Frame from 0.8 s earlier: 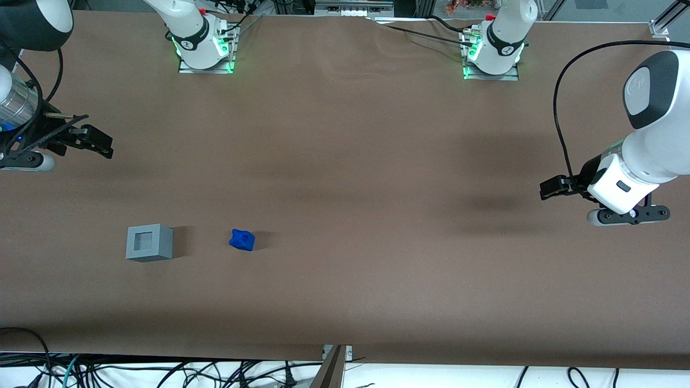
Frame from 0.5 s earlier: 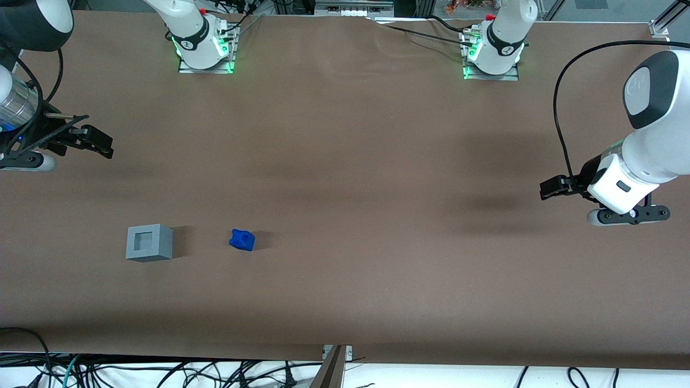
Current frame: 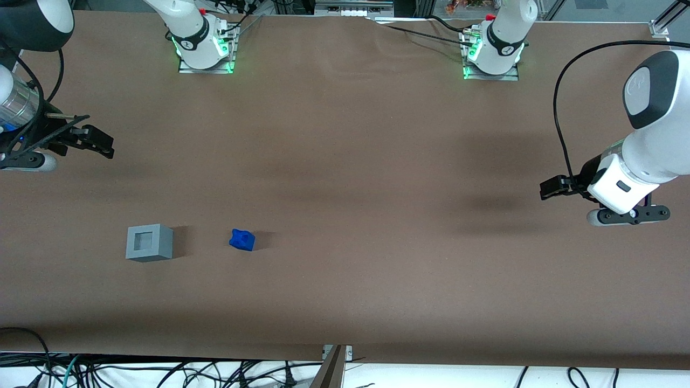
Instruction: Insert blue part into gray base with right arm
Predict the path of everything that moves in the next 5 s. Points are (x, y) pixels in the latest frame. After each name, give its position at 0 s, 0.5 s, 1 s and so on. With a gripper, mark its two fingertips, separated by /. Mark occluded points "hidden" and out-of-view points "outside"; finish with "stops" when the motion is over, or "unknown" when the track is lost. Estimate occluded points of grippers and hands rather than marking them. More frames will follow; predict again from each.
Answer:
gripper: (68, 153)/(110, 155) (69, 153)/(111, 155) (69, 153)/(111, 155) (104, 174)/(143, 173) (164, 204)/(199, 203) (198, 225)/(231, 224) (215, 230)/(245, 231) (234, 232)/(262, 235) (229, 238)/(258, 242) (229, 240)/(253, 243) (231, 244)/(247, 245)

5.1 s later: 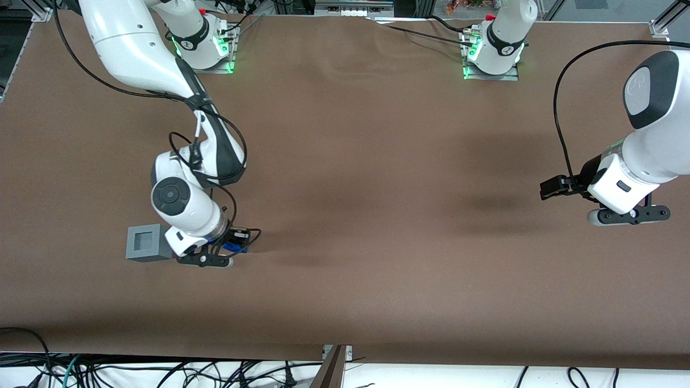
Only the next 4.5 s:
blue part: (235, 242) (169, 238) (139, 235) (132, 235) (134, 237) stops
gripper: (226, 244)/(243, 245) (160, 243)/(178, 241) (124, 239)/(141, 234) (120, 238)/(137, 233) (121, 242)/(139, 238) (126, 245)/(143, 241) (128, 245)/(145, 242) (122, 248)/(150, 243) (106, 247)/(140, 241) (100, 231)/(141, 219)

